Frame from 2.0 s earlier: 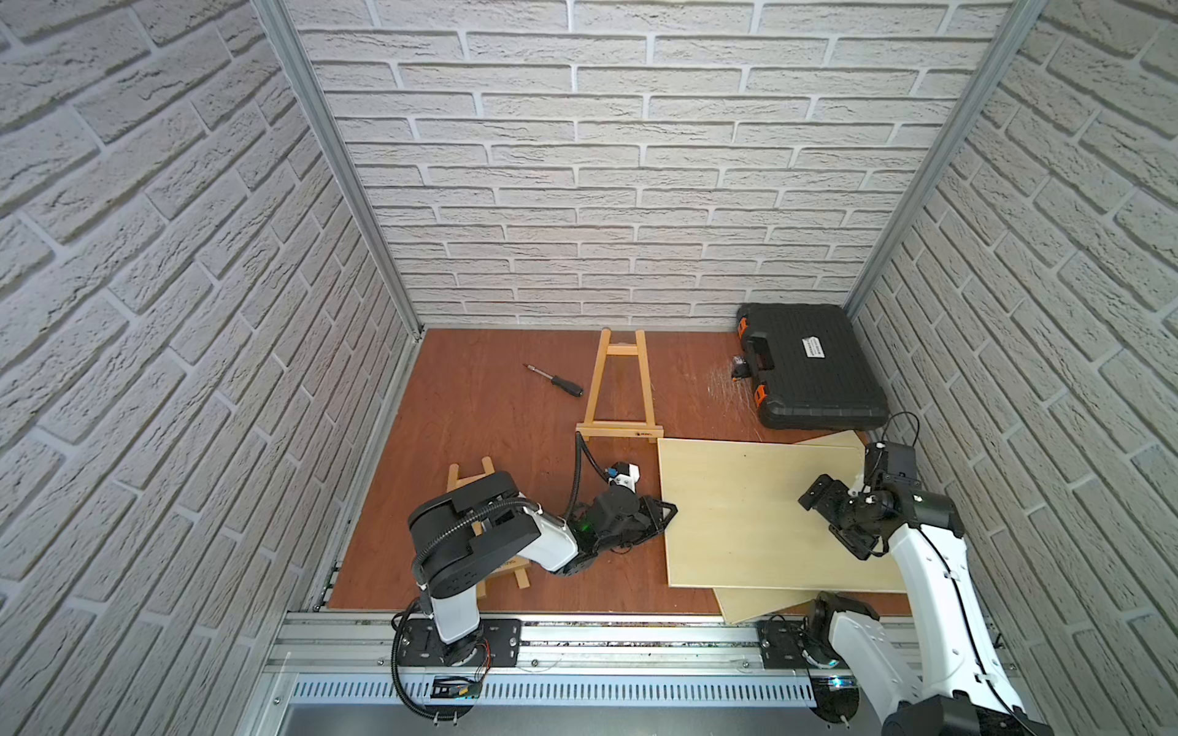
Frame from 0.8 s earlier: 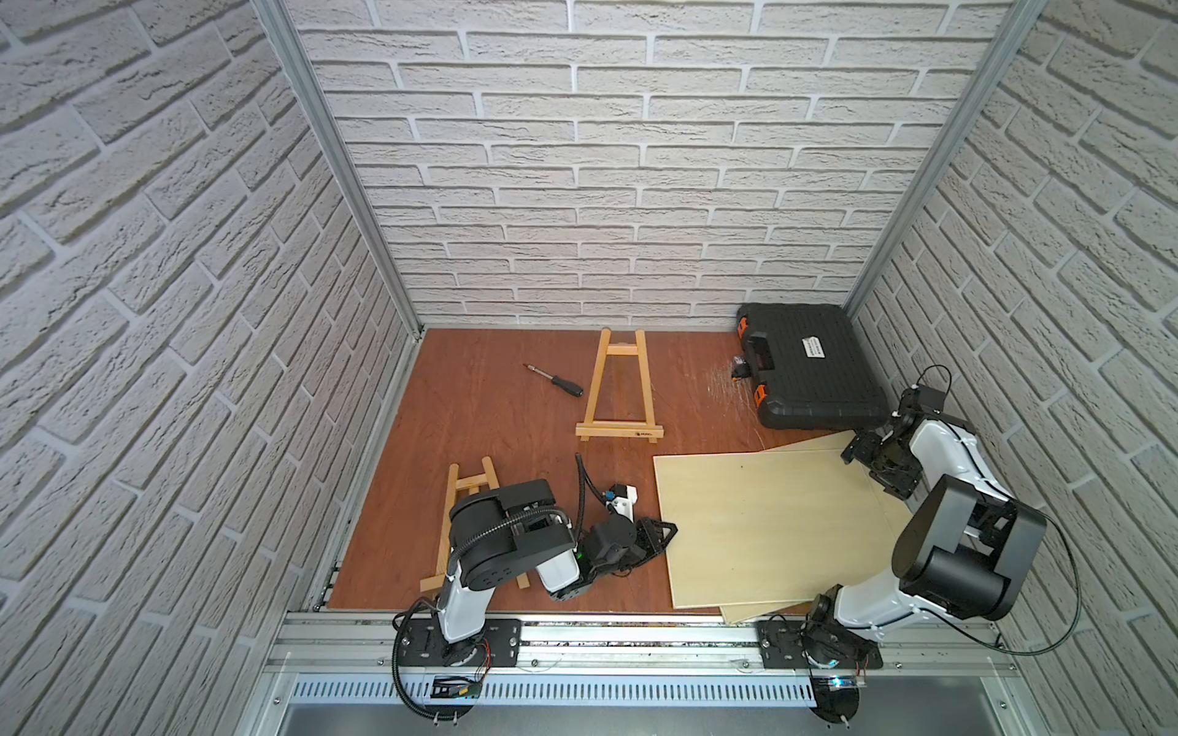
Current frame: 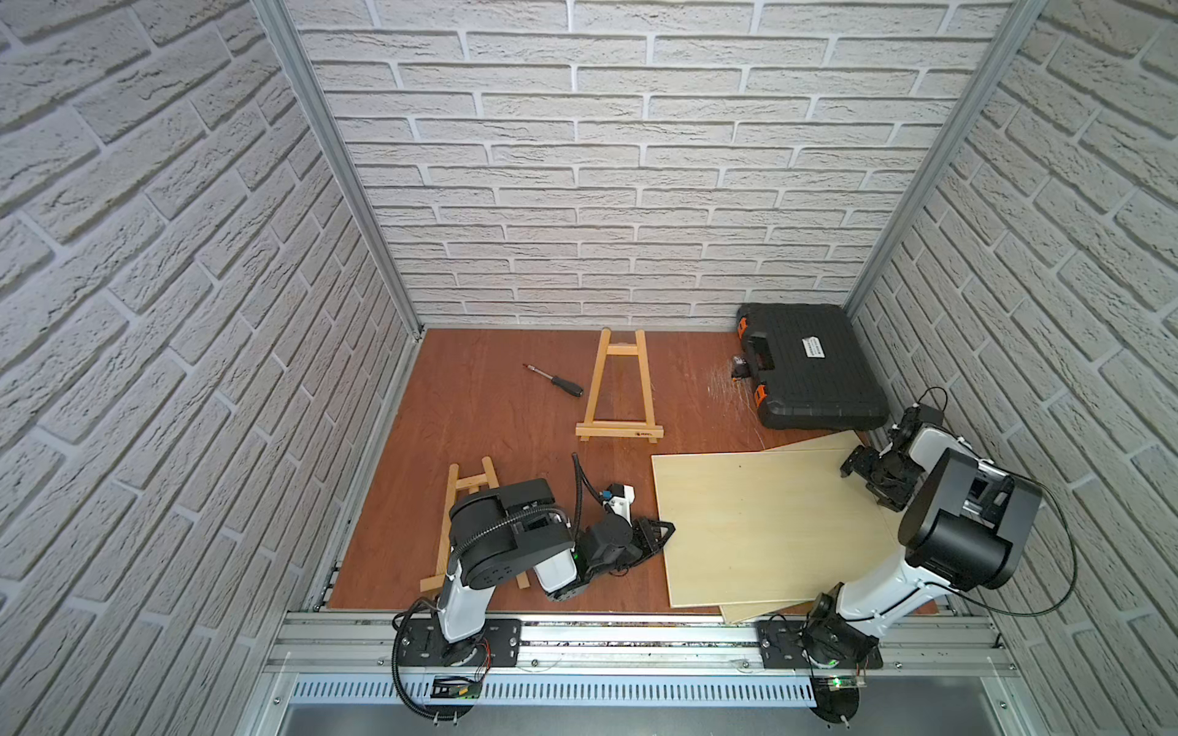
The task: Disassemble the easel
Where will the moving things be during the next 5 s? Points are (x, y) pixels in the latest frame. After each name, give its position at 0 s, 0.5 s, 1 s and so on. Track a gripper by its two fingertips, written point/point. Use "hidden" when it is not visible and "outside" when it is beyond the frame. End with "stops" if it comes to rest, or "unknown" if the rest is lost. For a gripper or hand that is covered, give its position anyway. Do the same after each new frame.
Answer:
light plywood board: (773, 523) (771, 512) (786, 513) (800, 515) (800, 519) (799, 519) (801, 519) stops
robot's left gripper: (668, 531)/(672, 528) (669, 526)/(674, 523) (682, 524)/(687, 521) (699, 529)/(706, 525) (671, 543)/(697, 533) (615, 531)/(645, 520) (582, 534)/(614, 522) (580, 536)/(613, 524) (580, 531)/(612, 519) (566, 535)/(598, 522) (564, 536)/(596, 523)
robot's right gripper: (844, 476)/(877, 501) (837, 460)/(866, 482) (818, 448)/(846, 471) (799, 441)/(830, 461) (741, 479)/(778, 486) (703, 555)/(746, 533) (692, 570)/(734, 542) (714, 577)/(758, 553) (681, 550)/(725, 527) (673, 499)/(710, 477) (678, 476)/(713, 453)

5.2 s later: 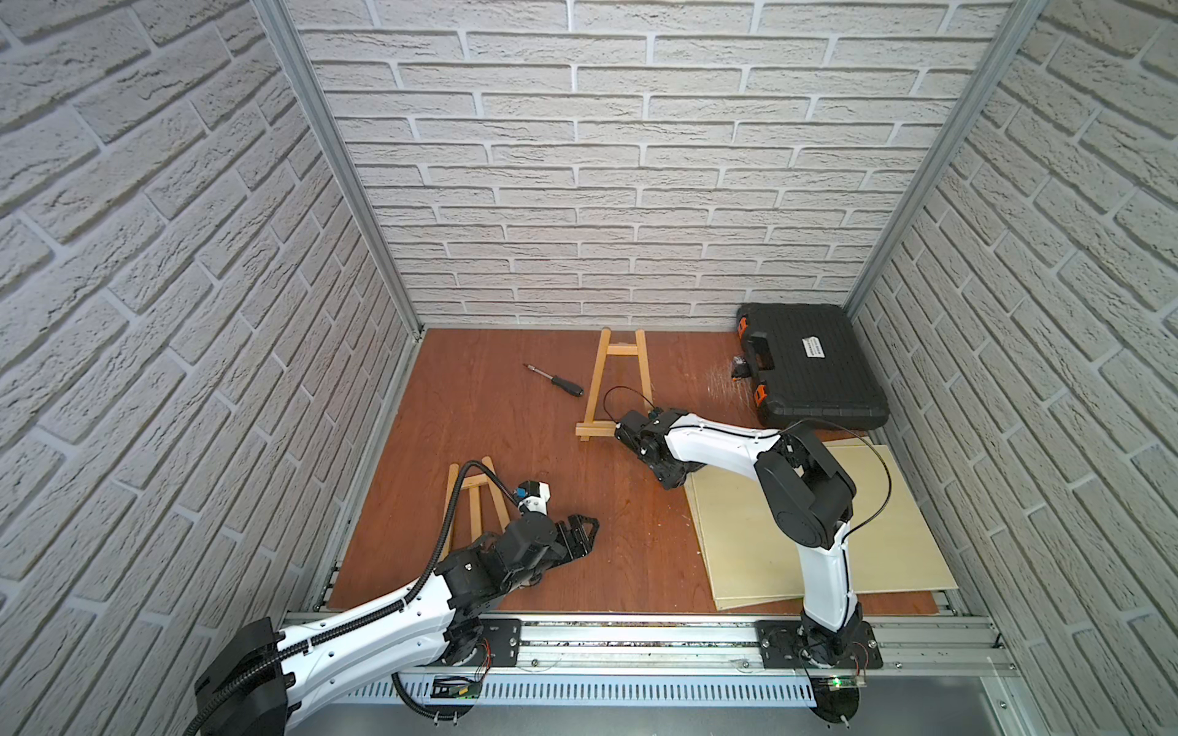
small wooden easel: (620, 388) (620, 388) (620, 388) (620, 388) (620, 390) (620, 394) (624, 402) (623, 414) (623, 433) (625, 458) (627, 483)
robot's left gripper: (564, 536)/(596, 523) (563, 535)/(596, 523) (550, 526)/(585, 513) (542, 503)/(579, 491) (540, 497)/(576, 484) (520, 480)/(555, 462) (520, 434)/(552, 419) (553, 413)/(580, 408) (594, 406)/(609, 410) (615, 423)/(619, 424) (612, 468)/(617, 468)
robot's right gripper: (680, 470)/(715, 448) (679, 464)/(715, 443) (633, 435)/(671, 423) (627, 414)/(658, 408) (637, 395)/(648, 393) (642, 399)/(650, 397) (646, 406)/(654, 403) (644, 414)/(651, 410) (642, 421)/(649, 417) (646, 418)/(654, 414) (642, 463)/(649, 459)

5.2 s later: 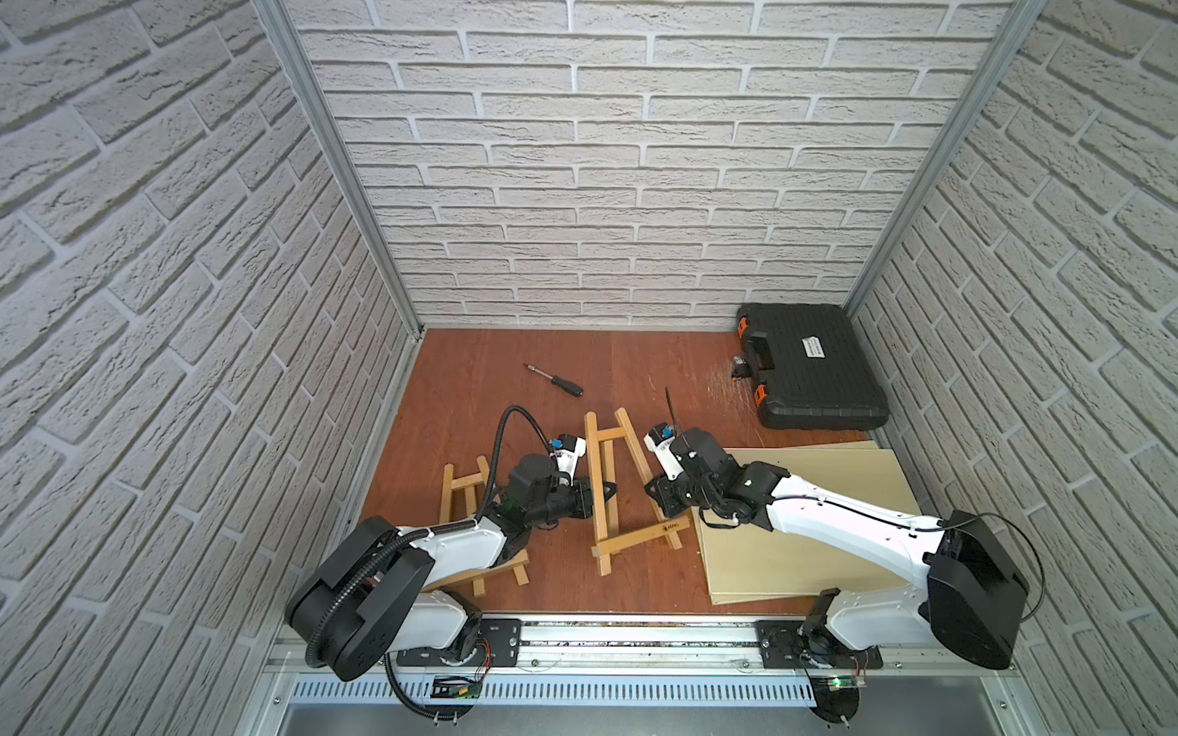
small wooden easel: (628, 493) (624, 500) (624, 503) (619, 511) stops
robot's left gripper: (611, 490)/(617, 490) (585, 493)/(610, 493) (551, 502)/(585, 501) (540, 498)/(577, 495) (537, 493)/(576, 490) (511, 479)/(554, 475) (461, 454)/(509, 449) (434, 442)/(480, 434) (438, 437)/(482, 430) stops
robot's right gripper: (645, 490)/(652, 486) (639, 495)/(646, 491) (643, 498)/(651, 495) (639, 507)/(647, 504) (637, 512)/(645, 509) (632, 496)/(653, 488) (673, 448)/(716, 434) (713, 444)/(757, 432) (736, 433)/(779, 428) (745, 429)/(787, 428) (744, 426)/(784, 424)

